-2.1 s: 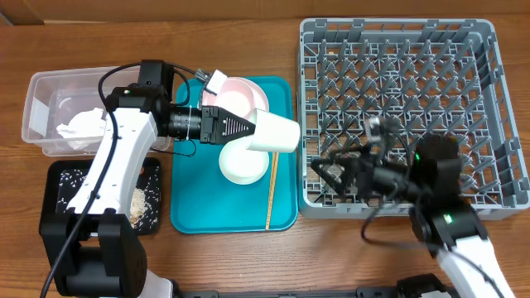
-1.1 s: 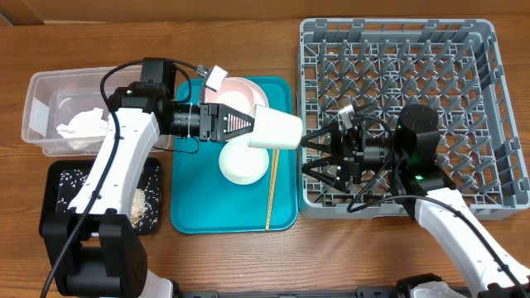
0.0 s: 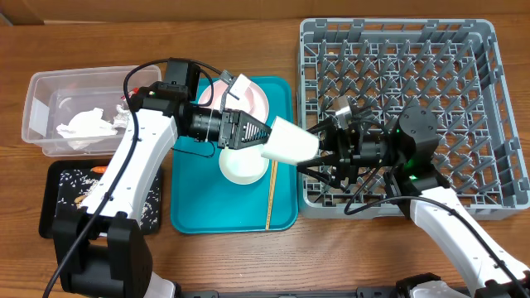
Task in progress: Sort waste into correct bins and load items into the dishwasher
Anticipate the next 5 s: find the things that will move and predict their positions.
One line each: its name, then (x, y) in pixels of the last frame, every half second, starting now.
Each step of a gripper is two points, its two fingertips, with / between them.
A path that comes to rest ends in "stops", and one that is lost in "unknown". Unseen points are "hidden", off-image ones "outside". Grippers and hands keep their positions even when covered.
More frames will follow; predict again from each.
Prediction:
white cup: (291, 142) (287, 138) (287, 139) (287, 139) (287, 139) (287, 140) (295, 136) (323, 119) (365, 95) (387, 85) (381, 120)
robot's left gripper: (275, 134)/(276, 134) (275, 133)/(275, 133) (275, 134)/(275, 134) (275, 134)/(275, 134) (275, 133)/(275, 134) (272, 133)/(275, 136) (270, 135)/(274, 137) (266, 136)/(271, 138) (265, 136)/(271, 138) stops
robot's right gripper: (298, 167)/(295, 140) (296, 164)/(294, 137) (295, 163)/(294, 132) (294, 160)/(294, 130) (294, 155)/(294, 132) (293, 156)/(293, 133) (303, 149)/(304, 127) (329, 132)/(332, 115) (370, 100)/(381, 97) (392, 85)/(409, 92) (378, 124)/(405, 127)

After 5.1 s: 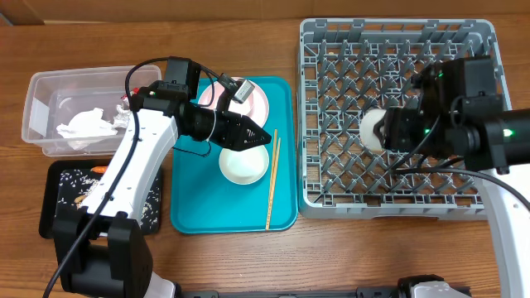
white cup: (379, 129) (379, 144) (377, 150) (378, 160) (378, 161) (369, 162) stops
white bowl: (243, 161) (243, 161) (243, 161) (243, 161) (243, 161) (243, 161) (243, 161) (243, 161) (243, 161) (243, 157) (252, 150)
robot's left gripper: (261, 135)/(269, 138) (261, 135)/(269, 138) (259, 136)/(269, 139) (259, 137)/(269, 140) (258, 137)/(269, 140) (258, 137)/(269, 140) (223, 155)/(241, 153) (201, 154)/(221, 150) (211, 166)/(226, 163) (223, 171)/(223, 171) (225, 146)/(225, 146)
robot's right gripper: (377, 133)/(404, 135) (373, 143)/(400, 145) (369, 145)/(395, 147) (369, 155)/(395, 157) (368, 156)/(396, 158) (363, 156)/(402, 159) (349, 150)/(388, 154) (348, 150)/(387, 154) (348, 150)/(387, 154) (347, 149)/(386, 153) (334, 131)/(370, 135)

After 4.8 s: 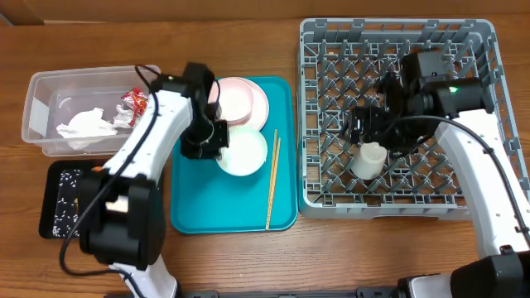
white bowl: (241, 151) (267, 149) (273, 151) (277, 151) (283, 148) (288, 141) (300, 110) (322, 63) (331, 25) (352, 10) (359, 15)
robot's left gripper: (220, 157)/(220, 157) (243, 151)/(243, 151) (251, 153)/(251, 153) (255, 154)/(255, 154) (260, 151)/(261, 151) (264, 130)/(272, 130) (261, 119)/(271, 121) (232, 111)/(265, 118) (227, 110)/(268, 119) stops
robot's right gripper: (341, 137)/(378, 142) (306, 145)/(340, 141) (291, 151)/(319, 142) (303, 149)/(306, 148) (309, 144)/(309, 144) (312, 136)/(312, 136) (321, 107)/(321, 107) (351, 49)/(351, 48) (361, 10)/(361, 10) outside (368, 17)/(368, 17)

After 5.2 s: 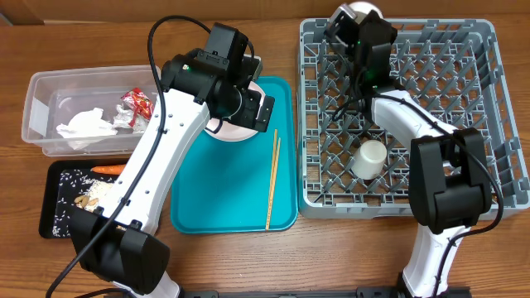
white bowl: (362, 17) (359, 13) (359, 10) (359, 13) (359, 16) (355, 21) (351, 30) (340, 34) (334, 37) stops
robot's right gripper: (373, 12)/(373, 12) (371, 13)/(371, 13) (371, 3)/(371, 3) (367, 10)/(367, 10) (370, 12)/(370, 12) (363, 20)/(363, 20) (356, 32)/(359, 28) (343, 54)/(357, 31) (341, 37)/(381, 13) (341, 49)/(376, 35) outside

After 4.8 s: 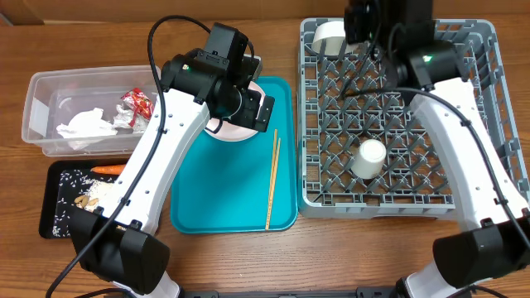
robot's right gripper: outside outside (338, 4)/(338, 4) (337, 12)/(337, 12) (332, 25)/(332, 25) (331, 26)/(331, 26) (336, 27)/(336, 27) (339, 39)/(339, 39) (343, 57)/(346, 56) (325, 90)/(341, 89) (328, 79)/(349, 78)

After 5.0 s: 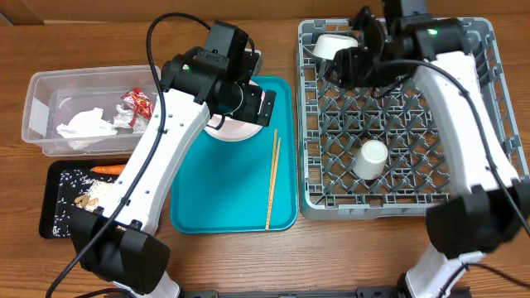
pink bowl: (230, 99) (230, 99) (230, 99) (230, 99) (247, 102) (264, 104) (278, 106) (282, 108) (285, 106) (314, 92) (403, 21)
robot's left gripper: (229, 104)/(270, 111) (204, 96)/(245, 94) (196, 107)/(226, 99) (213, 114)/(219, 112) (210, 97)/(211, 97) (243, 100)/(243, 100) (252, 109)/(253, 109) (256, 111)/(256, 111) (256, 111)/(261, 111) (241, 93)/(276, 93) (223, 85)/(260, 87)
robot's right gripper: (328, 79)/(349, 78) (333, 100)/(356, 100) (333, 100)/(356, 100) (334, 101)/(357, 101) (334, 103)/(358, 103) (319, 97)/(338, 97) (294, 109)/(309, 105) (307, 108)/(307, 108) (307, 106)/(307, 106) (346, 90)/(346, 90) (437, 57)/(437, 57)

